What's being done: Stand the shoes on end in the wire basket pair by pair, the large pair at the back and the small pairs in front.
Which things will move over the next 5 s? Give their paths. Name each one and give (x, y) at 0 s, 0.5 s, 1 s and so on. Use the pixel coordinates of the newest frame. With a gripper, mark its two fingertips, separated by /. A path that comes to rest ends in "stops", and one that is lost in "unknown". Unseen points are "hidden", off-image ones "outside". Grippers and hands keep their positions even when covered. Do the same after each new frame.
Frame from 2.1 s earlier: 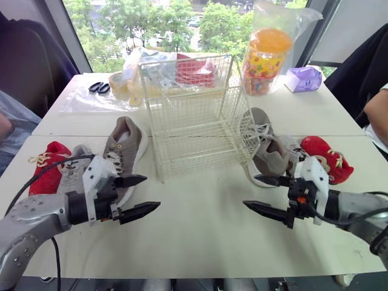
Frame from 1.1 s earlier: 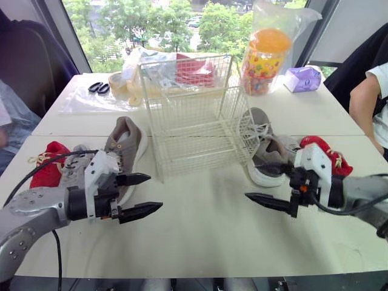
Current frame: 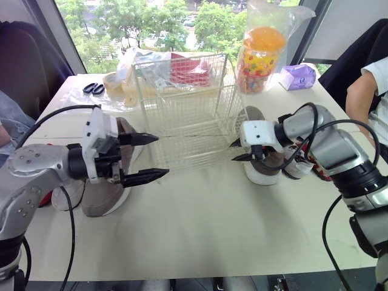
cream wire basket: (192, 118) (187, 123) (185, 128) (190, 128) stops
large grey sneaker: (262, 147) (259, 146) (258, 146) (261, 146) (261, 146) (261, 146) (261, 146) (267, 122) (276, 81) (286, 40) (224, 66)
left gripper: (159, 138)/(170, 170) (160, 135)/(170, 167) (160, 133)/(171, 164) (162, 134)/(173, 165) (165, 135)/(175, 167) (172, 130)/(181, 162) (178, 128)/(186, 160) (175, 119)/(184, 148) (168, 102)/(178, 127) (160, 84)/(172, 106) (146, 73)/(157, 86)
right gripper: (229, 146)/(231, 159) (222, 158)/(222, 168) (216, 168)/(214, 175) (216, 174)/(215, 181) (218, 160)/(217, 178) (260, 134)/(242, 154) (277, 143)/(261, 147) (282, 126)/(273, 126) (301, 86)/(292, 86) (320, 47)/(311, 47) (269, 63)/(263, 73)

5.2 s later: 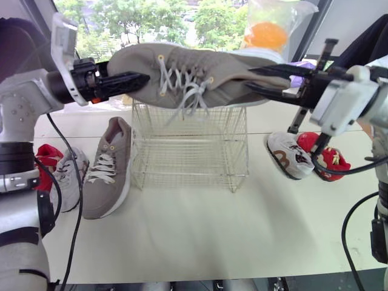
large grey sneaker: (199, 76) (206, 62) (214, 48) (209, 40) (201, 35) (200, 21) (224, 34) (225, 73) (224, 81) stops
left gripper: (141, 68)/(150, 78) (144, 66)/(154, 72) (148, 63)/(158, 67) (149, 68)/(161, 71) (151, 73)/(163, 79) (151, 88)/(164, 95) (153, 105)/(166, 113) (156, 108)/(171, 118) (152, 113)/(168, 126) (133, 127)/(142, 136) (119, 144)/(121, 147)
right gripper: (248, 70)/(244, 84) (251, 80)/(247, 91) (255, 91)/(249, 97) (249, 64)/(243, 68) (242, 29)/(234, 30) (250, 0)/(242, 0) (244, 16)/(237, 20) (230, 67)/(222, 71) (249, 57)/(239, 83) (240, 81)/(237, 118) (224, 109)/(229, 152)

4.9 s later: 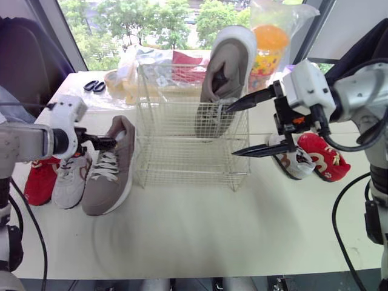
cream wire basket: (191, 128) (194, 128) (197, 127) (200, 127) (198, 127) (196, 127) stops
large grey sneaker: (224, 81) (227, 81) (230, 82) (234, 82) (232, 82) (230, 82) (230, 82) (230, 82) (230, 82) (226, 81) (226, 81)
large grey sneaker: (111, 167) (115, 127) (121, 78) (126, 29) (154, 45) (177, 63) (178, 80) (178, 80) stops
small white sneaker: (291, 156) (292, 156) (293, 157) (295, 158) (295, 158) (295, 158) (295, 158) (293, 158) (292, 157) (297, 131) (256, 100)
small white sneaker: (70, 178) (73, 176) (76, 174) (79, 172) (76, 173) stops
small red sneaker: (322, 157) (324, 158) (327, 160) (330, 162) (329, 161) (327, 161) (327, 161) (325, 159) stops
left gripper: (115, 141)/(116, 144) (120, 103)/(120, 105) (122, 52)/(119, 53) (124, 0)/(118, 0) (148, 40)/(153, 41) (163, 75)/(180, 77) (151, 95)/(176, 108) (166, 126)/(177, 150) (175, 137)/(182, 165) (173, 124)/(182, 150) (171, 103)/(178, 123)
right gripper: (226, 110)/(231, 153) (222, 107)/(225, 150) (219, 104)/(220, 146) (216, 101)/(215, 143) (220, 102)/(215, 143) (226, 101)/(219, 141) (269, 98)/(253, 129) (308, 130)/(285, 144) (304, 154)/(288, 167) (309, 130)/(297, 143) (280, 101)/(267, 120)

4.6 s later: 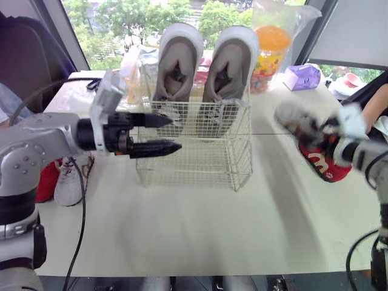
small white sneaker: (299, 124) (246, 94) (213, 94) (202, 105) (206, 102) (212, 95) (211, 94) (241, 89) (235, 114) (231, 123) (231, 124)
left gripper: (173, 121)/(182, 146) (171, 99)/(177, 118) (173, 95)/(181, 109) (173, 102)/(181, 113) (176, 104)/(185, 111) (181, 103)/(191, 108) (179, 109)/(192, 116) (156, 121)/(169, 138) (155, 126)/(168, 145) (154, 129)/(169, 148) (114, 151)/(122, 162)
right gripper: (310, 124)/(299, 136) (273, 95)/(259, 116) (245, 89)/(238, 113) (245, 94)/(234, 129) (240, 101)/(229, 120) (228, 77)/(220, 77) (220, 67)/(211, 69) (238, 74)/(230, 80) (226, 100)/(220, 121) (229, 97)/(229, 131) (230, 104)/(236, 144)

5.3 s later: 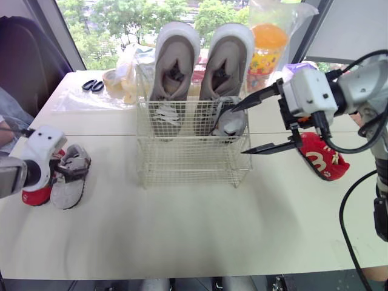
cream wire basket: (195, 125) (195, 125) (195, 125) (195, 125) (198, 126) (198, 126) (196, 127) (193, 129) (191, 130) (188, 131) (184, 131)
large grey sneaker: (225, 79) (225, 79) (229, 80) (229, 80) (229, 80) (229, 80) (226, 82) (224, 83) (221, 85) (217, 85) (213, 85)
large grey sneaker: (175, 79) (175, 79) (179, 79) (179, 79) (179, 79) (179, 79) (176, 82) (174, 84) (171, 86) (167, 86) (162, 86)
small white sneaker: (231, 124) (231, 124) (233, 124) (233, 124) (233, 124) (233, 124) (232, 126) (231, 127) (229, 128) (226, 128) (222, 128)
small white sneaker: (70, 176) (72, 176) (80, 153) (127, 45) (159, 82) (163, 111) (162, 117) (161, 124) (159, 129) (156, 130) (153, 131)
small red sneaker: (324, 158) (324, 158) (324, 158) (324, 158) (324, 158) (324, 158) (324, 158) (324, 158) (323, 158) (320, 155) (316, 153)
left gripper: (85, 167)/(87, 173) (84, 167)/(85, 170) (86, 147)/(87, 152) (124, 41)/(133, 39) (152, 82)/(162, 84) (155, 114)/(166, 115) (153, 119)/(166, 126) (152, 124)/(166, 137) (153, 128)/(166, 147) (161, 131)/(167, 157) (170, 135)/(168, 167)
right gripper: (230, 110)/(240, 153) (229, 115)/(238, 156) (230, 115)/(239, 156) (230, 110)/(238, 150) (226, 114)/(234, 153) (227, 118)/(236, 158) (233, 114)/(239, 153) (240, 110)/(242, 148) (255, 109)/(252, 144) (303, 121)/(288, 143) (350, 133)/(325, 143)

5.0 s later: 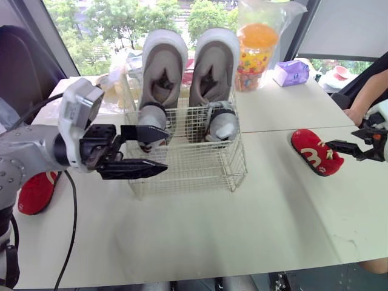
small red sneaker: (316, 153) (316, 153) (316, 132) (316, 30) (234, 99) (221, 112) (217, 110) (213, 97) (207, 71) (218, 76) (226, 92)
left gripper: (170, 135)/(168, 167) (171, 141)/(169, 176) (171, 140)/(170, 175) (166, 109)/(169, 134) (177, 105)/(181, 126) (179, 108)/(186, 124) (177, 108)/(185, 117) (173, 101)/(182, 106) (166, 84)/(175, 86) (176, 92)/(186, 95) (181, 104)/(190, 106)
right gripper: (350, 133)/(325, 143) (338, 144)/(320, 152) (328, 133)/(315, 141) (330, 35)/(316, 46) (258, 95)/(255, 113) (253, 105)/(256, 119) (271, 108)/(267, 114) (268, 102)/(259, 102) (230, 81)/(222, 80) (230, 79)/(221, 79) (244, 59)/(233, 56)

